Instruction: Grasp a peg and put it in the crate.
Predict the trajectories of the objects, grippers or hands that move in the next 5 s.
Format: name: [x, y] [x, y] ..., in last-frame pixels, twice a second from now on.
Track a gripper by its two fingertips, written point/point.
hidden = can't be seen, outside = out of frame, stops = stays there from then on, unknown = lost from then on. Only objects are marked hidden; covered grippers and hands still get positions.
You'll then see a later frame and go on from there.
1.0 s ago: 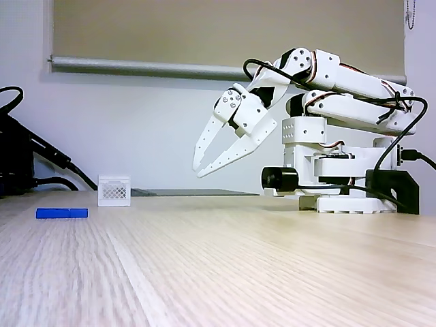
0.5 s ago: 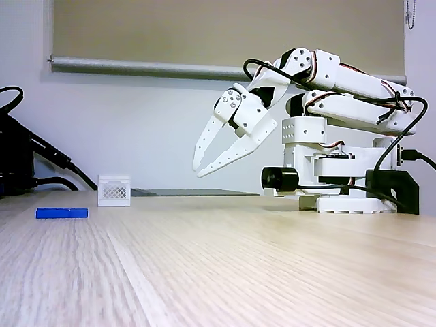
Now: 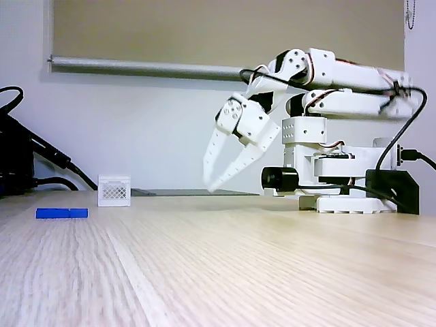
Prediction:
blue peg: [62, 213] [62, 213] [62, 213] [62, 213] [62, 213] [62, 213] [54, 209] [82, 151] [97, 153] [107, 174] [113, 188]
gripper: [205, 186]/[205, 186] [183, 173]/[183, 173] [119, 191]/[119, 191] [71, 193]/[68, 193] [59, 207]/[58, 207] [68, 215]/[67, 216] [64, 211]/[64, 211] [76, 147]/[75, 146] [115, 137]/[113, 136] [118, 165]/[115, 164] [117, 166]/[109, 164]

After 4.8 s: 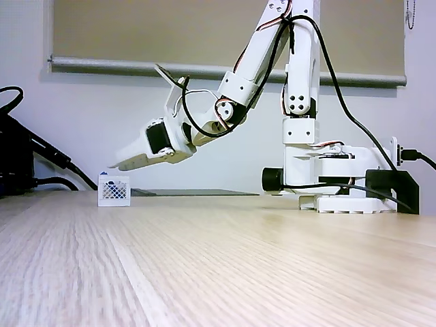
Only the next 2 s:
gripper: [116, 166]/[109, 164] [118, 165]/[118, 165] [109, 131]/[108, 131] [169, 124]/[169, 124] [186, 165]/[186, 165]

